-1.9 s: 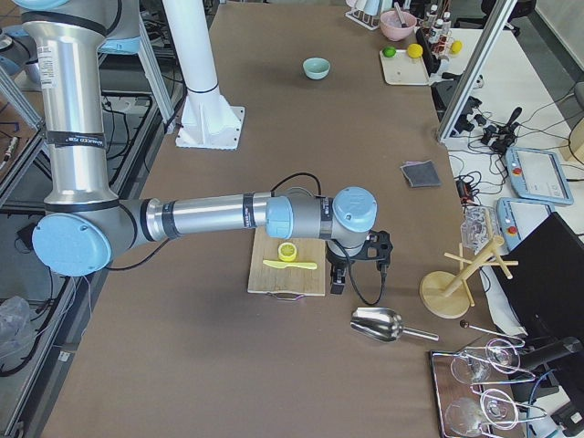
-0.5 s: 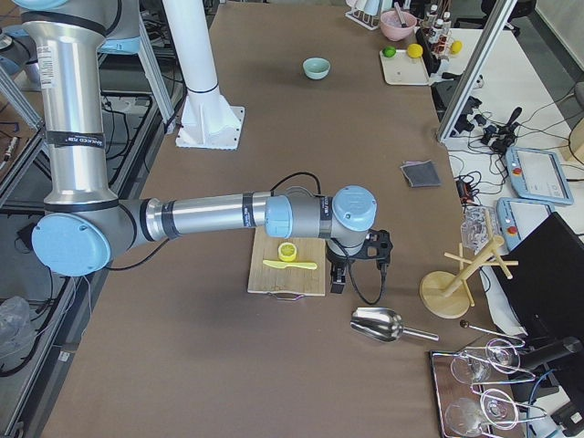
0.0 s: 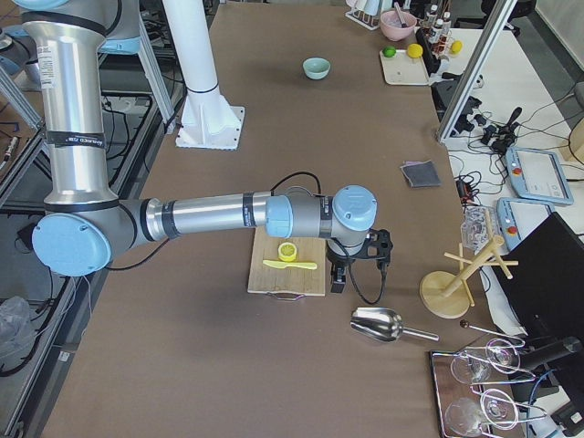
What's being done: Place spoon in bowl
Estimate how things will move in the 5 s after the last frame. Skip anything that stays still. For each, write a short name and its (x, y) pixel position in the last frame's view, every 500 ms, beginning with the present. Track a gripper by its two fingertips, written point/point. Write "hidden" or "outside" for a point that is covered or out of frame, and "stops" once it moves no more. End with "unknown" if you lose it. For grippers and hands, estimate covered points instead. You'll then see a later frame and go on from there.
mint green bowl: (317, 68) (317, 68) (317, 68) (317, 68) (317, 68) (317, 68) (317, 68) (318, 68) (323, 68) (328, 68) (331, 79)
robot's left gripper: outside outside outside (338, 0)/(333, 7) (337, 21)/(334, 25) (331, 35)/(329, 39) (324, 51)/(321, 56) (318, 60)/(315, 65) (317, 66)/(316, 67) (320, 66)/(320, 66) (337, 78)/(337, 78)
robot's right gripper: (337, 254)/(335, 286) (336, 255)/(334, 287) (336, 255)/(334, 286) (338, 254)/(335, 285) (340, 247)/(338, 278) (340, 237)/(340, 266) (343, 230)/(343, 259) (343, 228)/(344, 257) (343, 225)/(344, 254) (344, 219)/(343, 248) (341, 201)/(341, 230)

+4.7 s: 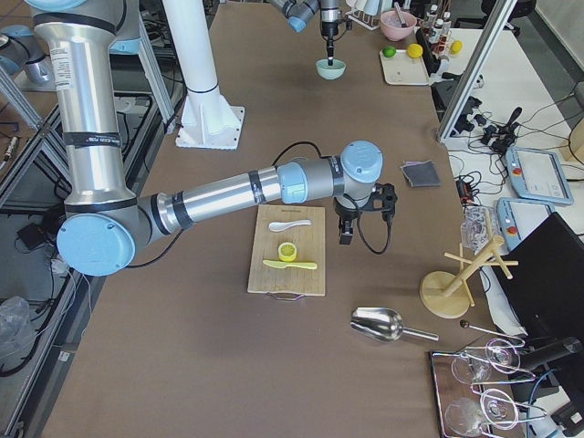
mint green bowl: (330, 68) (331, 88) (332, 108) (333, 123) stops
robot's left gripper: (329, 69)/(329, 69) (334, 91)/(334, 91) (329, 115)/(329, 115) (330, 118)/(330, 119) (328, 112)/(329, 117) (336, 86)/(338, 93) (340, 58)/(338, 67) stops
robot's right gripper: (343, 208)/(342, 237) (340, 198)/(339, 225) (333, 186)/(329, 210) (329, 182)/(326, 206) (327, 182)/(324, 206) (316, 190)/(315, 213) (303, 197)/(306, 219) (299, 205)/(302, 226) (302, 214)/(305, 234) (302, 218)/(303, 232) (300, 222)/(301, 229)

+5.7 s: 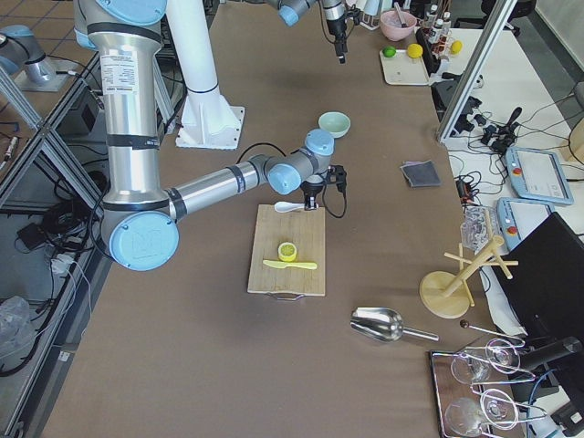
white spoon: (294, 206) (321, 166) (343, 134) (350, 121) (346, 121) (342, 122) (341, 124) stops
robot's left gripper: (342, 56)/(340, 65) (346, 48)/(343, 58) (347, 34)/(343, 45) (345, 29)/(341, 40) (345, 29)/(341, 40) (345, 29)/(341, 41) (345, 30)/(341, 41) (346, 29)/(342, 40) (347, 23)/(344, 34) (347, 6)/(346, 16) (340, 0)/(338, 9)
robot's right gripper: (307, 205)/(307, 209) (335, 166)/(335, 170) (357, 133)/(357, 136) (363, 119)/(362, 122) (357, 118)/(356, 121) (352, 122)/(352, 125) (352, 122)/(350, 126) (355, 109)/(350, 125) (359, 126)/(356, 144) (360, 182)/(362, 206) (358, 259)/(362, 289)

